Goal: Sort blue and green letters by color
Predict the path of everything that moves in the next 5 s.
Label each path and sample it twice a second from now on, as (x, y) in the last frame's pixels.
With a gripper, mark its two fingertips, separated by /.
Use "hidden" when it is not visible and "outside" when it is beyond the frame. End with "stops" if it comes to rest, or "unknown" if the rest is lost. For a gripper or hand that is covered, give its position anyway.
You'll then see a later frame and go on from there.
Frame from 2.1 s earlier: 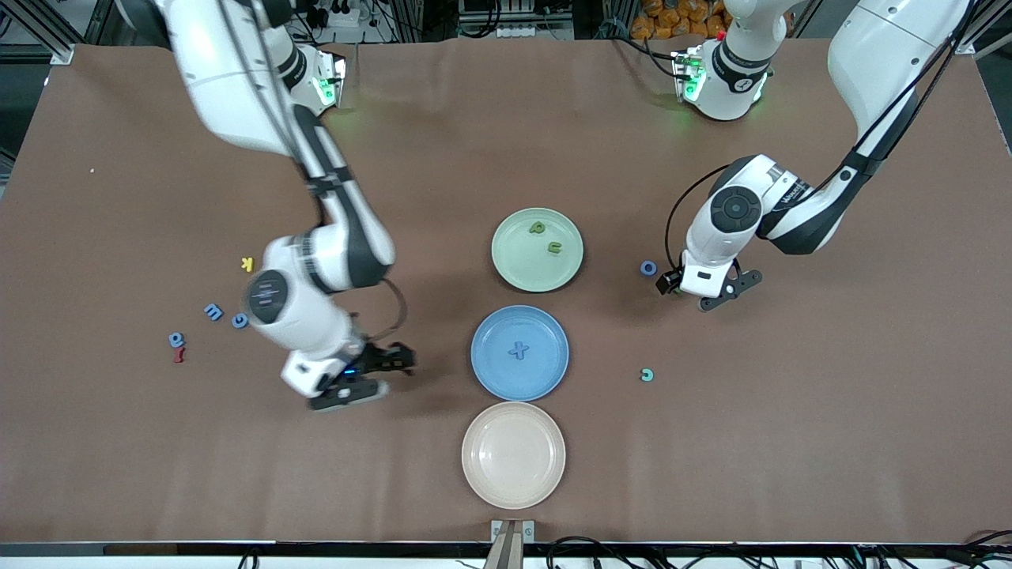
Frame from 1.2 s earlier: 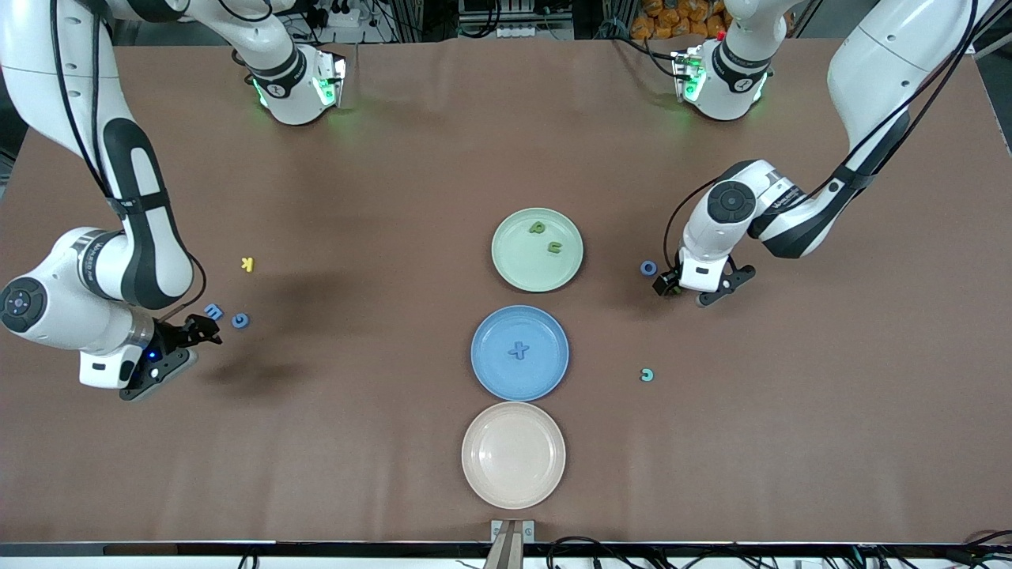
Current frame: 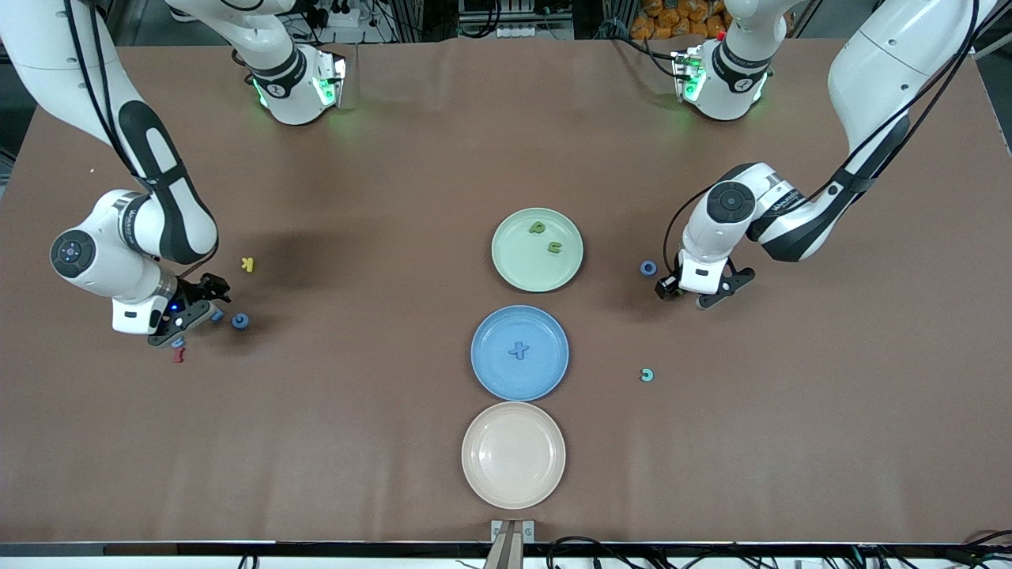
blue letter E: (215, 315) (215, 315) (215, 315) (215, 315) (215, 315) hidden hidden (342, 335) (420, 334) (469, 331) (517, 329)
green letter N: hidden (667, 290) (614, 271) (559, 243) (538, 231) (539, 236) stops
robot's left gripper: (672, 292)/(685, 284) (660, 294)/(672, 287) (604, 273)/(617, 267) (552, 245)/(565, 240) (533, 230)/(551, 224) (558, 251)/(593, 234) (621, 288)/(657, 269) (680, 293)/(717, 277) (703, 289)/(741, 278) stops
robot's right gripper: (190, 324)/(225, 299) (190, 321)/(225, 297) (190, 320)/(225, 296) (197, 321)/(229, 299) (207, 317)/(219, 309) (208, 320)/(218, 313) (242, 328)/(254, 324) (337, 333)/(348, 330) (416, 332)/(427, 329) (486, 339)/(498, 336) (494, 344)/(524, 336)

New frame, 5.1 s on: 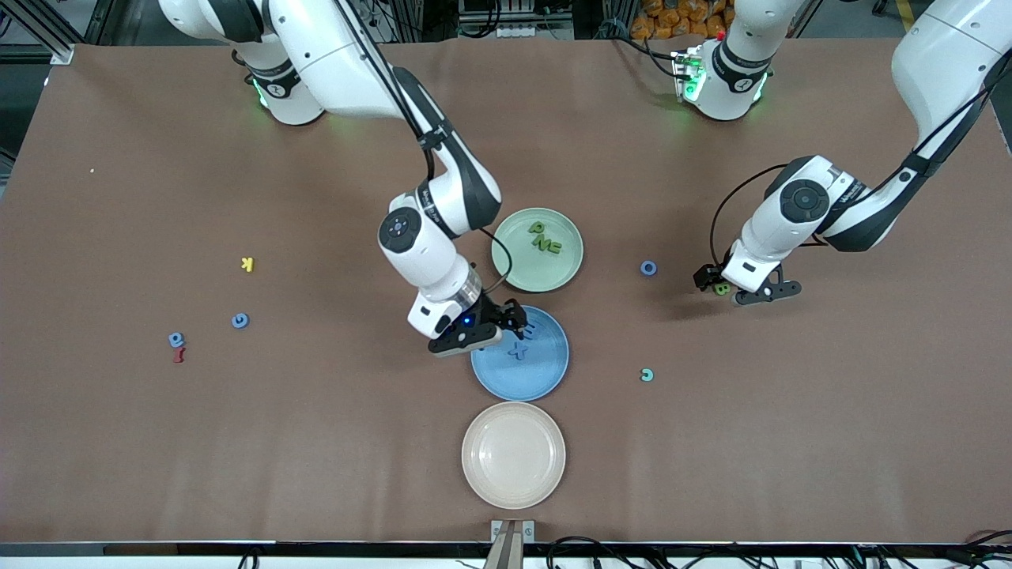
green letter B: (721, 289) hidden hidden (721, 289) (721, 289) (721, 289) hidden hidden hidden hidden (553, 243)
robot's left gripper: (703, 288)/(742, 281) (697, 293)/(735, 286) (707, 295)/(745, 289) (705, 295)/(743, 288) (704, 293)/(741, 287) (714, 294)/(732, 291) (704, 294)/(719, 291) (658, 288)/(673, 285) (589, 256)/(603, 253) (552, 242)/(566, 239) (546, 257)/(576, 246)
robot's right gripper: (484, 346)/(520, 336) (358, 370)/(401, 358) (332, 372)/(375, 361) (332, 372)/(375, 361) (313, 373)/(356, 363) (303, 372)/(347, 363) (238, 359)/(284, 356) (213, 350)/(258, 352) (204, 346)/(246, 351) (218, 333)/(257, 338) (221, 321)/(258, 326)

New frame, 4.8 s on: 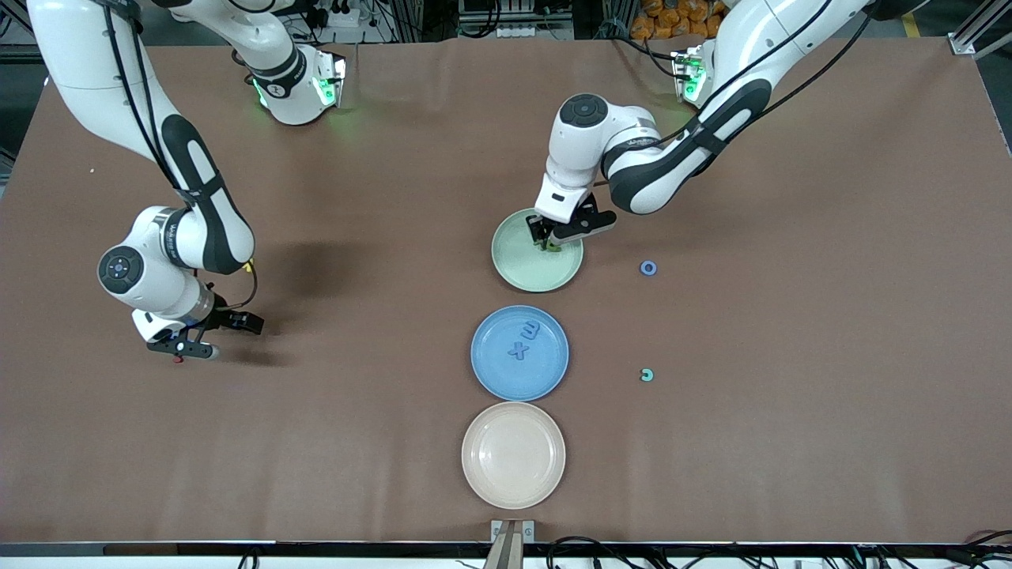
blue letter G: hidden (240, 321) (240, 325) (269, 332) (360, 342) (421, 343) (470, 342) (519, 340) (533, 343) (540, 347) (547, 350)
robot's left gripper: (543, 245)/(565, 239) (570, 296)/(607, 277) (652, 344)/(686, 316) (739, 358)/(773, 326) (784, 345)/(821, 316) (836, 287)/(883, 262) (884, 237)/(939, 218) (892, 199)/(958, 192) (879, 192)/(947, 189) stops
robot's right gripper: (218, 325)/(257, 330) (224, 316)/(256, 321) (234, 319)/(249, 321) (243, 331)/(258, 334) (338, 342)/(353, 345) (452, 342)/(468, 343) (505, 343)/(521, 341) (514, 340)/(534, 337) (491, 346)/(532, 341) (381, 385)/(422, 377) (259, 394)/(302, 378)

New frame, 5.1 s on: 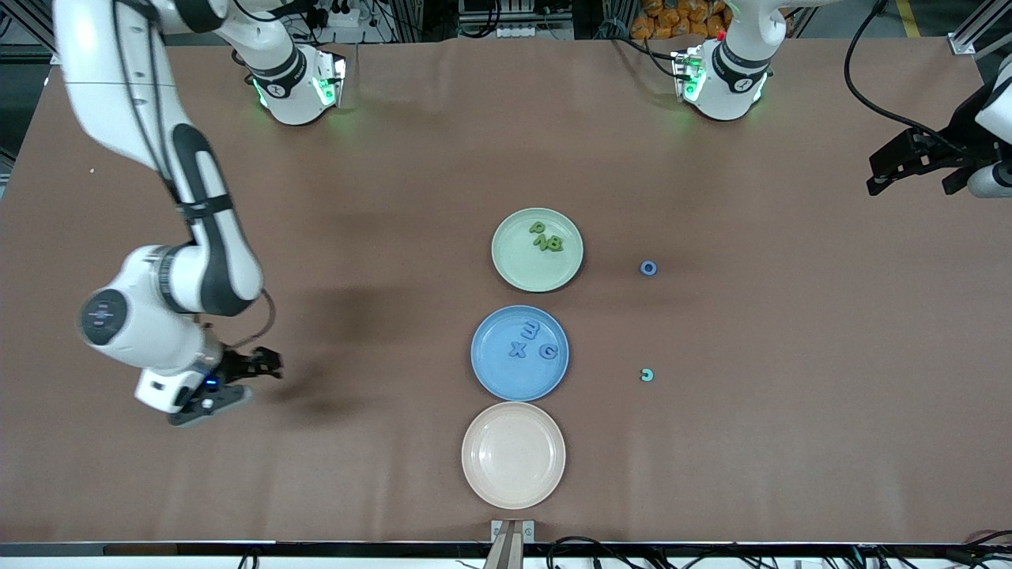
blue lowercase letter g: hidden (175, 340) (175, 340) (175, 340) (175, 340) (180, 340) (203, 342) (236, 347) (270, 351) (339, 348) (432, 341)
robot's right gripper: (235, 393)/(279, 375) (146, 371)/(188, 348) (134, 343)/(173, 320) (150, 339)/(187, 317) (159, 342)/(193, 322) (171, 339)/(185, 331) (172, 339)/(183, 333) (185, 340)/(196, 335) (244, 348)/(256, 344) (330, 349)/(342, 347) (424, 336)/(436, 335)

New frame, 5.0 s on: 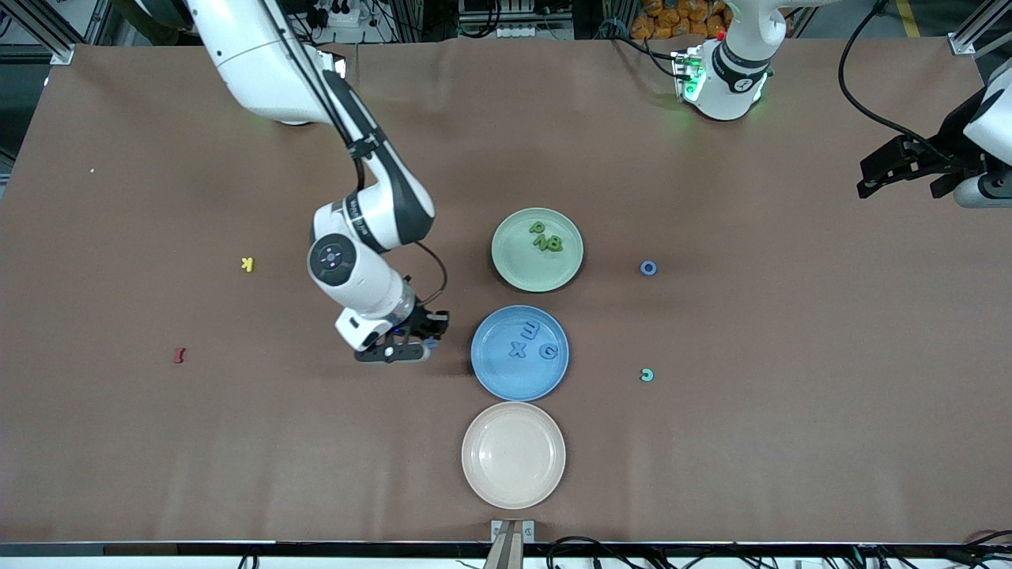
blue lowercase letter g: (433, 341) (489, 334) (520, 352) (527, 383) stops
robot's right gripper: (424, 336)/(436, 335) (479, 334)/(491, 332) (514, 337)/(530, 333) (486, 346)/(528, 337) (400, 363)/(444, 353) (292, 369)/(340, 357) (199, 352)/(250, 345) (139, 322)/(194, 317) (89, 282)/(150, 278) (58, 234)/(124, 234) (21, 204)/(90, 208)

